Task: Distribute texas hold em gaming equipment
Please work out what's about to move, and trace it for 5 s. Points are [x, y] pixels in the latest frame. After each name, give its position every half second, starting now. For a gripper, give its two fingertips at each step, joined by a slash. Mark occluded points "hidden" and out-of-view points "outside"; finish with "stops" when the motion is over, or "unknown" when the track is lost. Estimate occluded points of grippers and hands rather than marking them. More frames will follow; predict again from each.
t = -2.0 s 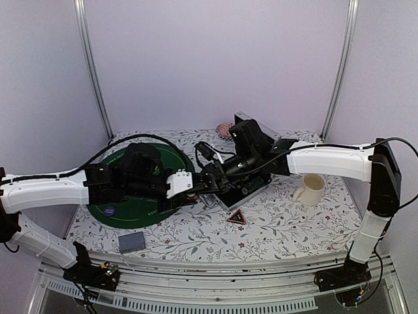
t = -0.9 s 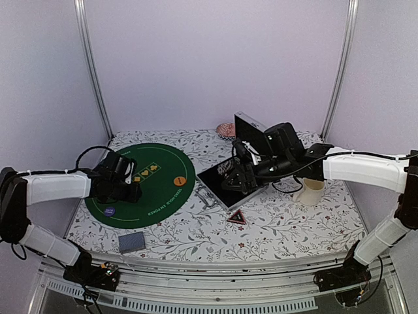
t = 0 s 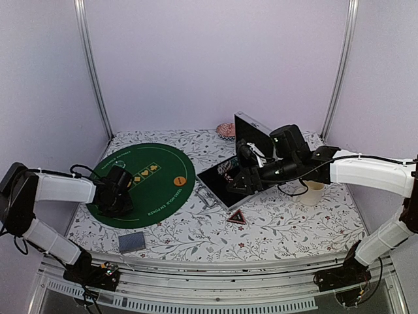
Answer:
stack of poker chips: hidden hidden hidden hidden hidden [120, 201] [120, 201] [120, 201] [120, 203] [122, 208] [121, 215]
robot's left gripper: [118, 210]/[126, 207] [118, 210]/[126, 207] [118, 210]/[126, 206] [117, 211]/[127, 206] [117, 211]/[129, 205] [108, 207]/[129, 197] [100, 181]/[113, 175] [111, 190]/[120, 186] [114, 192]/[121, 190] [120, 200]/[126, 198] [119, 205]/[126, 203]
robot's right gripper: [228, 188]/[237, 186] [228, 189]/[238, 186] [228, 190]/[238, 187] [230, 192]/[240, 189] [231, 191]/[241, 188] [230, 190]/[241, 187] [232, 187]/[242, 184] [234, 188]/[244, 184] stops

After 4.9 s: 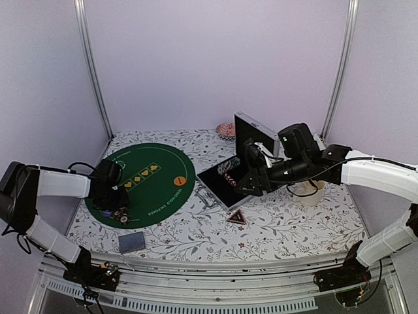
robot's left gripper: [120, 205]/[126, 203] [114, 204]/[124, 201] [106, 164]/[125, 159] [105, 153]/[128, 150] [107, 156]/[130, 155] [108, 157]/[130, 156] [109, 157]/[131, 157] [109, 158]/[132, 157] stops
robot's right gripper: [235, 189]/[246, 186] [236, 189]/[247, 186] [235, 175]/[250, 171] [236, 187]/[252, 178] [244, 193]/[258, 184] [245, 194]/[255, 187] [244, 193]/[254, 186] [245, 191]/[257, 183] [244, 192]/[258, 182] [243, 187]/[256, 179] [242, 189]/[253, 181]

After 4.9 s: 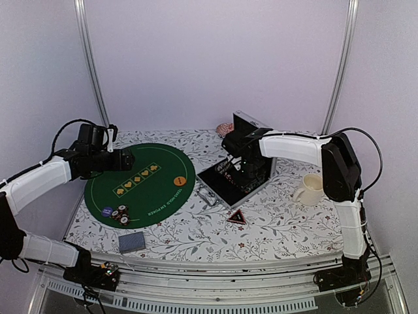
stack of poker chips: [248, 187] hidden hidden [240, 172] [214, 174] [204, 173] [201, 173] [201, 173] [195, 174] [175, 175] hidden
robot's left gripper: [112, 160]/[134, 159] [112, 160]/[134, 159] [112, 160]/[134, 159] [119, 156]/[138, 157] [178, 159]/[191, 187] [190, 170]/[199, 194] [192, 170]/[200, 187] [194, 173]/[199, 184] [190, 179]/[195, 191] [171, 169]/[178, 176] [165, 165]/[173, 169]
robot's right gripper: [242, 188]/[253, 181] [244, 192]/[254, 186] [246, 190]/[253, 186] [238, 177]/[246, 174] [206, 177]/[212, 177] [190, 183]/[195, 184] [189, 182]/[194, 183] [188, 181]/[193, 182] [188, 180]/[196, 182] [206, 176]/[216, 178] [220, 174]/[231, 174]

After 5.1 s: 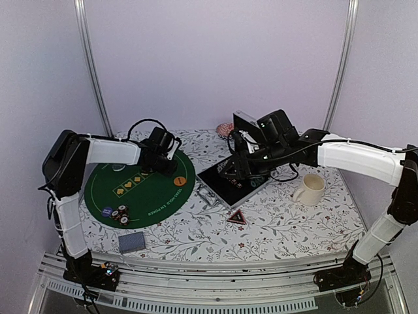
robot's left gripper: [166, 165]/[173, 169] [170, 165]/[177, 168] [173, 165]/[180, 168] [171, 163]/[181, 168] [168, 159]/[185, 167] [166, 135]/[185, 143] [151, 151]/[160, 153] [154, 165]/[164, 168] [160, 166]/[169, 169] [162, 166]/[171, 168] [155, 159]/[165, 162]
robot's right gripper: [221, 175]/[233, 174] [223, 175]/[234, 174] [223, 175]/[235, 175] [224, 176]/[236, 176] [224, 177]/[237, 176] [225, 177]/[238, 176] [226, 175]/[239, 174] [226, 175]/[239, 174] [226, 175]/[239, 174] [226, 175]/[239, 174] [233, 176]/[248, 175]

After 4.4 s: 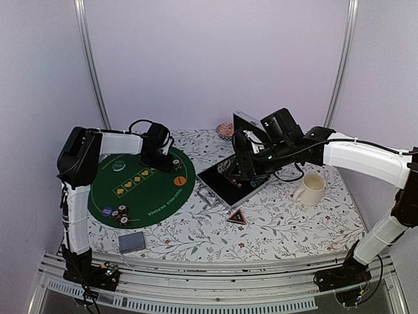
robot's left gripper: [161, 165]/[171, 168] [159, 165]/[168, 168] [139, 136]/[155, 140] [123, 138]/[146, 143] [121, 146]/[144, 151] [121, 161]/[143, 163] [120, 191]/[139, 190] [125, 183]/[143, 181] [135, 180]/[152, 179] [129, 168]/[147, 168] [123, 150]/[143, 151]
robot's right gripper: [226, 175]/[239, 174] [230, 175]/[244, 174] [235, 178]/[252, 175] [225, 175]/[250, 170] [221, 161]/[247, 155] [222, 146]/[246, 136] [241, 152]/[262, 137] [246, 126]/[269, 113] [238, 117]/[261, 121] [232, 117]/[254, 115] [223, 178]/[249, 176]

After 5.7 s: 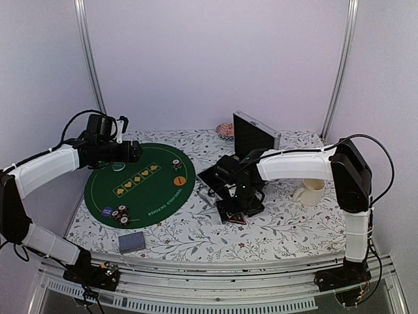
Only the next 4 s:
robot's left gripper: [122, 151]/[141, 151] [122, 151]/[142, 151] [122, 151]/[142, 151] [122, 151]/[142, 151] [123, 151]/[142, 152] [124, 152]/[143, 152] [168, 174]/[183, 186] [123, 222]/[149, 219] [117, 240]/[141, 231]
robot's right gripper: [223, 222]/[249, 216] [224, 224]/[249, 218] [218, 225]/[241, 218] [217, 224]/[240, 213] [216, 204]/[241, 194] [216, 202]/[242, 192] [230, 199]/[255, 189] [235, 203]/[258, 191] [236, 205]/[258, 194]

